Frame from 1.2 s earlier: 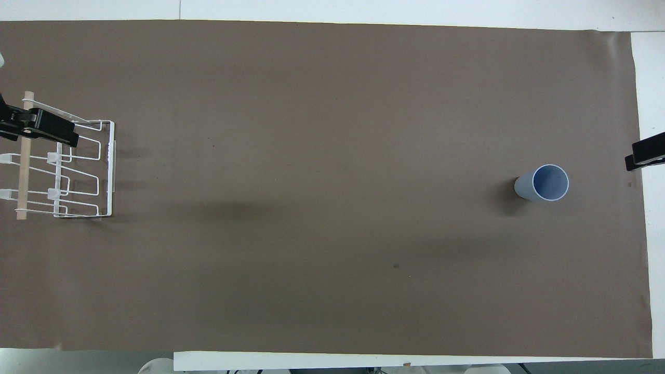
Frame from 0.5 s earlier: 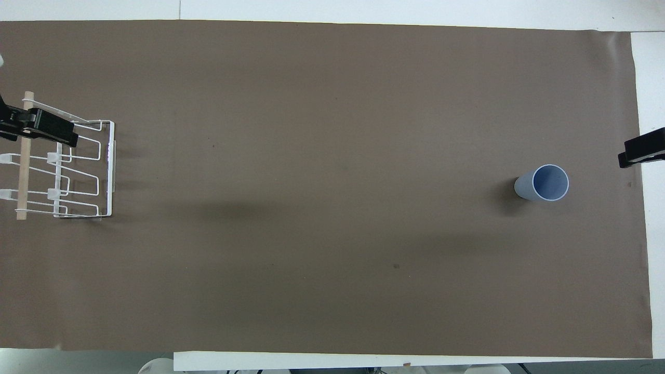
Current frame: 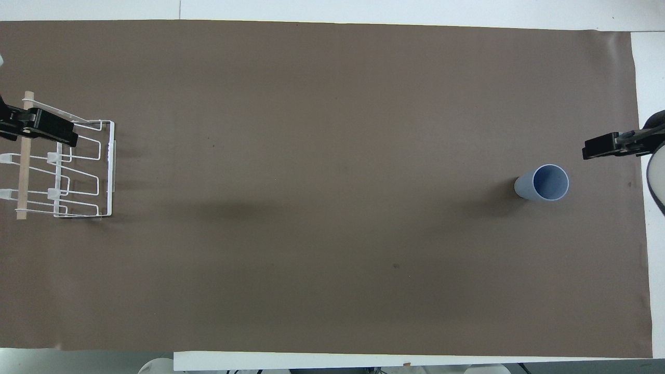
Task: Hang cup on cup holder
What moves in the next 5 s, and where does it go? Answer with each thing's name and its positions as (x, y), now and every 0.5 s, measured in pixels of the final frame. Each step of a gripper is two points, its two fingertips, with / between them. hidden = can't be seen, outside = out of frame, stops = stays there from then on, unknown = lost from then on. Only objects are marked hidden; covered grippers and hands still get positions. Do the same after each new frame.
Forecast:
blue plastic cup: (542, 183) (542, 183) (542, 183) (540, 182) (501, 158) (431, 139) (354, 133) (298, 137) (276, 152) stops
robot's left gripper: (69, 139)/(13, 134) (69, 139)/(13, 134) (69, 139)/(13, 134) (69, 139)/(13, 134) (69, 139)/(13, 134) (69, 141)/(13, 136) (74, 158)/(17, 169) (158, 130)/(120, 172) (210, 113)/(196, 171) (256, 124)/(245, 176) (275, 132)/(267, 171)
robot's right gripper: (636, 151)/(586, 154) (599, 173)/(559, 177) (580, 177)/(547, 180) (557, 182)/(554, 183) (518, 160)/(516, 160) (437, 147)/(436, 147) (363, 138)/(362, 137) (302, 155)/(301, 153) (284, 168)/(283, 167) stops

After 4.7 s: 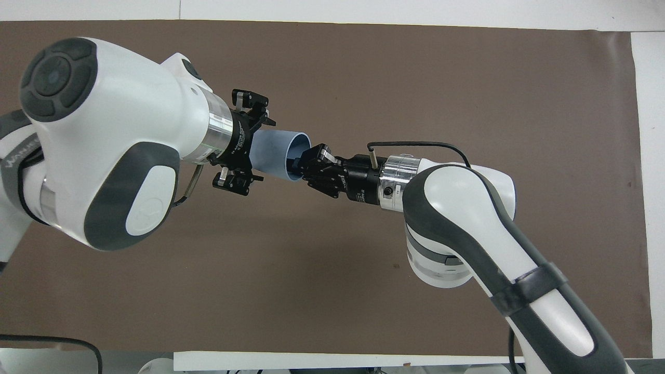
blue plastic cup: (273, 154) (274, 154) (268, 152) (183, 133) (90, 99) hidden hidden (28, 108) hidden (71, 131) (71, 132)
robot's left gripper: (267, 123)/(256, 174) (275, 132)/(267, 170) (275, 130)/(267, 168) (200, 110)/(193, 147) (85, 87)/(66, 120) (25, 71)/(2, 102) (18, 86)/outside (24, 89)/(4, 122) (22, 75)/(3, 118) (9, 86)/outside outside
robot's right gripper: (284, 168)/(283, 166) (285, 167)/(284, 166) (298, 159)/(292, 146) (381, 135)/(373, 104) (524, 153)/(500, 139) (632, 160)/(588, 160) outside/(646, 162) outside/(623, 163) outside/(614, 162) outside/(606, 165) (647, 161)/(588, 169)

